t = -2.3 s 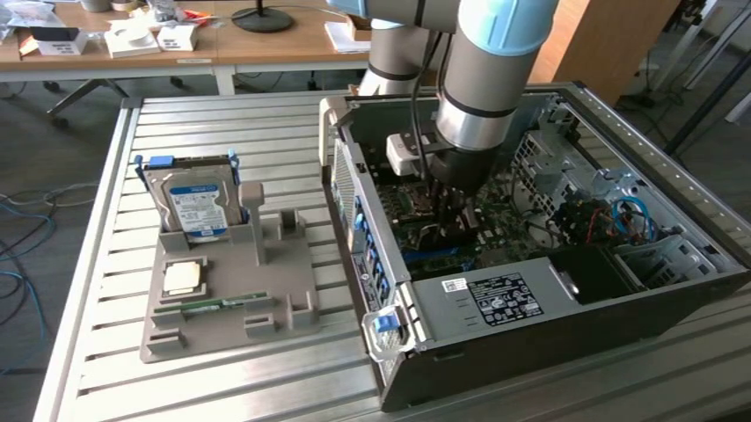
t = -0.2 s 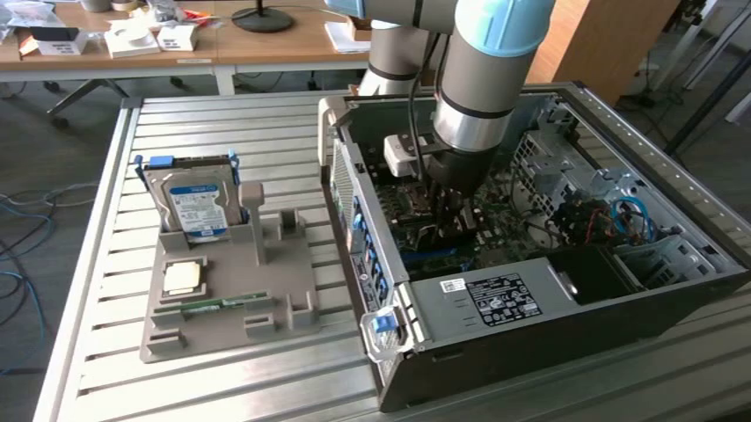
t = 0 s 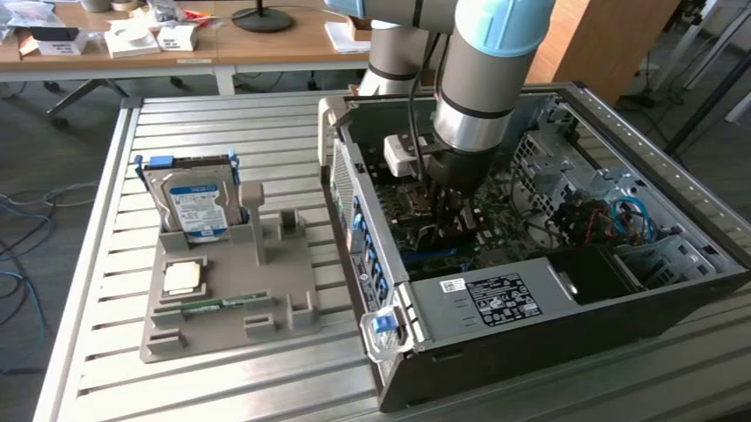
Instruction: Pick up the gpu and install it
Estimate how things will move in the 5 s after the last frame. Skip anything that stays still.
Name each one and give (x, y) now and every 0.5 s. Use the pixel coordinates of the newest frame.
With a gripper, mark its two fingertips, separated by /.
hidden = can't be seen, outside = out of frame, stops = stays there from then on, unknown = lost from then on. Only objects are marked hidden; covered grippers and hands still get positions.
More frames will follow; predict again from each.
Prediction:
gripper: (435, 230)/(439, 239) (435, 230)/(439, 239) (435, 230)/(439, 239) (435, 230)/(439, 239) (435, 230)/(439, 239) (434, 230)/(438, 239) (434, 228)/(440, 241) (435, 226)/(441, 239) (437, 218)/(443, 231) (440, 208)/(447, 221) (444, 197)/(450, 210)

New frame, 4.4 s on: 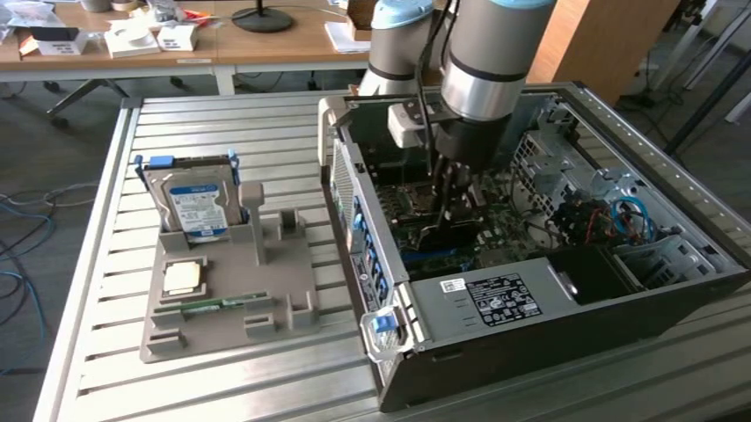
gripper: (439, 210)/(446, 223) (443, 199)/(450, 212) (446, 191)/(452, 204) (447, 187)/(454, 200) (447, 185)/(454, 198) (447, 185)/(454, 198) (447, 185)/(454, 198) (448, 187)/(453, 196) (451, 192)/(451, 192) stops

